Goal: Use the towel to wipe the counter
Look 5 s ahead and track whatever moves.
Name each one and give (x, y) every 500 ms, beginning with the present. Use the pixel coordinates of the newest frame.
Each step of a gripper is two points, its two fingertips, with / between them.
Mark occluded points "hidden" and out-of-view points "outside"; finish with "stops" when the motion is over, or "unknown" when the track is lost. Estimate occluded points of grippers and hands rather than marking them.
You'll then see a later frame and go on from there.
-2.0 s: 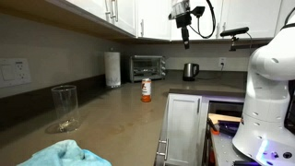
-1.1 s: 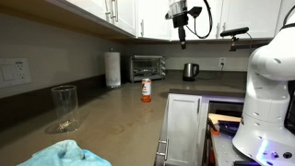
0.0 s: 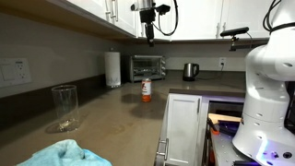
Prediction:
gripper: (150, 44)/(152, 47) (149, 45)/(151, 47) (139, 50)/(142, 52) (117, 50)/(120, 55) (115, 51)/(118, 56) (106, 61)/(110, 68) (92, 62)/(92, 69) (90, 63)/(90, 69) stops

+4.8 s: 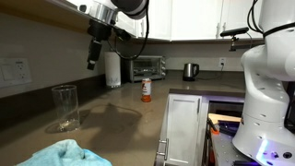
gripper: (90, 63)/(90, 69) (90, 63)/(90, 69) (90, 63)/(90, 69) (90, 63)/(90, 69) (90, 63)/(90, 69) (88, 65)/(89, 72) (85, 80)/(84, 88) (81, 91)/(78, 101) (74, 98)/(69, 109) (66, 101)/(59, 113) (63, 110)/(56, 124)

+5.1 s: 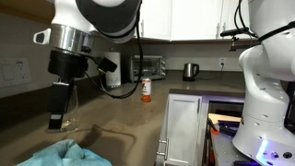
light blue towel: (66, 158) (66, 158) (66, 158) (67, 158) (69, 160) (69, 163) (69, 164) (76, 164) (90, 162) (106, 157) (111, 156)
gripper: (62, 113)/(55, 128) (65, 129)/(56, 147) (64, 134)/(54, 152) (50, 148)/outside (50, 152)/outside outside outside outside outside (98, 153)/(96, 155) (104, 151)/(102, 153)

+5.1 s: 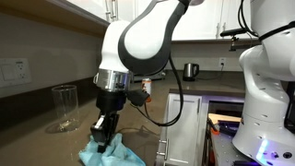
light blue towel: (112, 156) (122, 154) (147, 150) (152, 143) (148, 140) (145, 139) (147, 139) (151, 138) (157, 136) (161, 131) (161, 128)
gripper: (104, 151)/(102, 153) (111, 148)/(110, 149) (133, 141)/(132, 142) (139, 128)/(139, 129) (133, 127)/(133, 129) (129, 130)/(129, 131) (130, 130)/(129, 131) (135, 129)/(135, 130) (145, 126)/(144, 127) (151, 120)/(150, 121) (152, 117)/(152, 118)

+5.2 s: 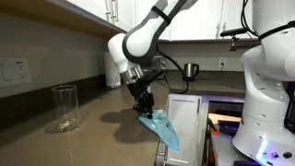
light blue towel: (161, 128) (161, 123) (159, 116) (148, 114) (137, 113) (126, 112) (121, 117) (119, 123) (121, 126) (121, 129) (119, 131)
gripper: (152, 117)/(152, 118) (152, 113)/(151, 114) (150, 108)/(149, 110) (142, 106)/(141, 107) (130, 107)/(129, 108) (117, 108)/(116, 109) (108, 117)/(107, 118) (106, 121)/(104, 123) (107, 125)/(106, 126) (107, 125)/(106, 127) (103, 129)/(102, 131)

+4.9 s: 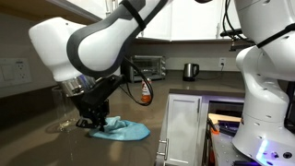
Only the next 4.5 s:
light blue towel: (121, 130) (115, 134) (109, 137) (105, 139) (104, 139) (103, 140) (87, 147) (79, 155) (77, 157) (78, 158)
gripper: (105, 128)/(103, 130) (100, 134)/(98, 136) (92, 136)/(90, 138) (87, 136)/(85, 139) (87, 136)/(85, 139) (86, 136)/(85, 139) (65, 146)/(64, 149) (41, 161)/(38, 164) (41, 160)/(38, 164) (46, 154)/outside

